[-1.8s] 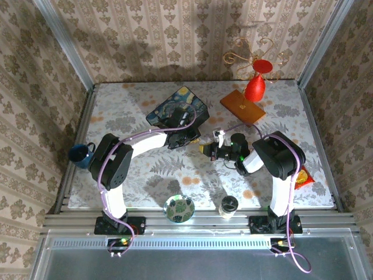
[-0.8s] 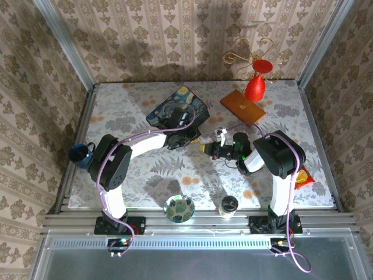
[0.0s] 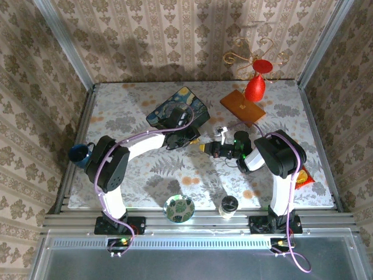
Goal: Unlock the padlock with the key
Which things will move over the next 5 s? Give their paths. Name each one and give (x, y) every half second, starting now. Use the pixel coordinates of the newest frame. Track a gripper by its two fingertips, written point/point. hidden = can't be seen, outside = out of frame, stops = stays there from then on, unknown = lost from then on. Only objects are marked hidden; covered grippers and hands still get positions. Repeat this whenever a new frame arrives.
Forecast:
robot's right gripper: (201, 146)/(201, 146) (200, 147)/(200, 147) (199, 145)/(200, 145) (198, 143)/(199, 144) (200, 144)/(208, 146) (209, 144)/(222, 146) (202, 152)/(215, 153) (200, 149)/(207, 150) (200, 144)/(203, 145) stops

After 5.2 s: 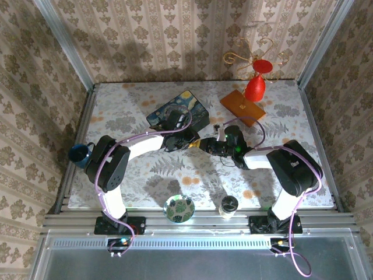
robot's right gripper: (198, 144)/(200, 145) (199, 145)/(200, 146) (200, 148)/(202, 149) (199, 145)/(201, 146) (199, 146)/(199, 146) (196, 144)/(196, 145) (196, 144)/(196, 144) (196, 142)/(198, 150) (201, 140)/(205, 148) (202, 141)/(212, 140) (201, 148)/(208, 145)

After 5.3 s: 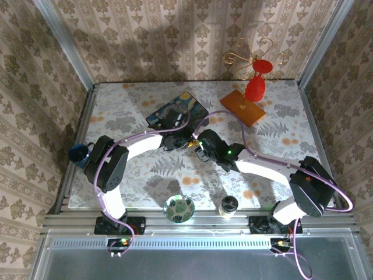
blue Starry Night box: (178, 116) (178, 116) (178, 117) (178, 116) (178, 116) (177, 116) (174, 115) (170, 114) (171, 113) (172, 112) (176, 114)
small brass padlock: (195, 142) (195, 142) (195, 142) (195, 142) (194, 141) (194, 141) (192, 141) (189, 139) (189, 134) (191, 133) (193, 137)
small silver key: (199, 146) (199, 146) (199, 146) (199, 145) (198, 145) (198, 144) (196, 143) (193, 142) (192, 137) (194, 138) (197, 141)
robot's left gripper: (194, 141)/(198, 138) (194, 141)/(197, 138) (194, 141)/(197, 138) (194, 141)/(197, 138) (194, 141)/(198, 138) (194, 140)/(198, 137) (193, 140)/(196, 137) (189, 138)/(192, 135) (188, 132)/(191, 129) (190, 131)/(192, 127) (193, 136)/(196, 133)
robot's right gripper: (199, 149)/(206, 144) (196, 152)/(203, 147) (196, 149)/(201, 149) (198, 148)/(202, 148) (198, 145)/(201, 146) (197, 144)/(199, 144) (197, 144)/(197, 144) (193, 141)/(193, 141) (192, 136)/(192, 136) (193, 134)/(193, 140) (199, 137)/(201, 146)

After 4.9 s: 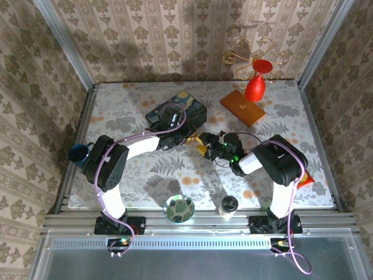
robot's left gripper: (193, 134)/(195, 131) (193, 138)/(197, 134) (193, 141)/(199, 135) (185, 141)/(194, 136) (187, 141)/(196, 136) (190, 138)/(198, 135) (194, 134)/(197, 132) stops
robot's right gripper: (197, 137)/(198, 145) (208, 137)/(216, 145) (210, 141)/(218, 146) (210, 143)/(217, 146) (211, 143)/(218, 145) (212, 142)/(219, 145) (213, 143)/(219, 145) (212, 143)/(218, 145) (210, 146)/(215, 146) (204, 148)/(209, 146) (201, 150)/(206, 146)

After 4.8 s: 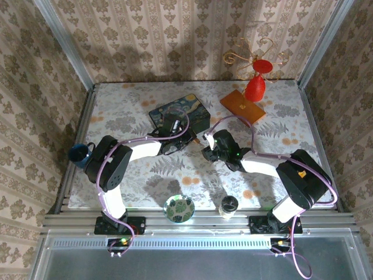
small brass padlock: (197, 141) (196, 140) (196, 139) (196, 139) (195, 138) (195, 138) (196, 139) (196, 140) (195, 140) (192, 139) (189, 137)
small silver key: (202, 145) (200, 144) (200, 143) (199, 143) (198, 142) (198, 142) (199, 142) (200, 142) (198, 142) (196, 141) (194, 139)
robot's left gripper: (195, 137)/(195, 136) (195, 137)/(196, 136) (195, 136)/(195, 136) (195, 136)/(195, 136) (195, 136)/(196, 136) (195, 135)/(195, 134) (195, 133)/(196, 133) (197, 139)/(200, 135) (190, 146)/(200, 134) (185, 141)/(198, 131) (184, 134)/(197, 124)
robot's right gripper: (204, 150)/(209, 147) (201, 152)/(206, 147) (200, 150)/(205, 146) (200, 149)/(203, 146) (201, 147)/(202, 147) (201, 146)/(201, 145) (200, 144)/(200, 144) (199, 141)/(199, 141) (202, 144)/(202, 144) (197, 140)/(204, 138) (193, 136)/(200, 132)

